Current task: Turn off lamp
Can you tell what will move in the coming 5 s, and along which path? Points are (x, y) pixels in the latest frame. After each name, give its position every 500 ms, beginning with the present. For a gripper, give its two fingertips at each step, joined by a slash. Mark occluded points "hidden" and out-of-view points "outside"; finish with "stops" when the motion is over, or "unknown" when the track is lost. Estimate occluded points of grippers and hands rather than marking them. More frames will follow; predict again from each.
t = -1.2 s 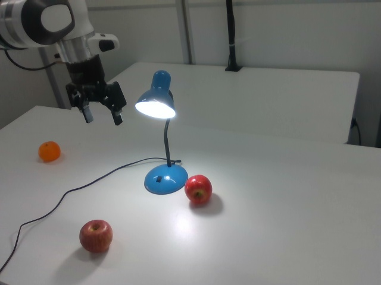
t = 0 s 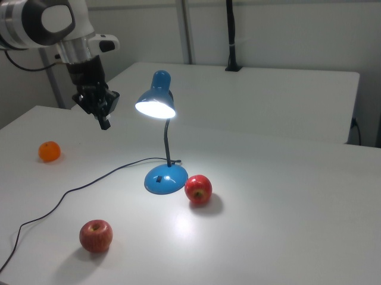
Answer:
robot gripper: (104, 128)/(107, 128) (112, 150)/(115, 150) (128, 169)/(130, 168) (144, 187)/(146, 186) (150, 189)/(152, 188) (154, 186)/(155, 185) (157, 183)/(159, 183) (146, 179)/(148, 178) (134, 175)/(137, 174) (121, 157)/(123, 157) (110, 135)/(112, 135)

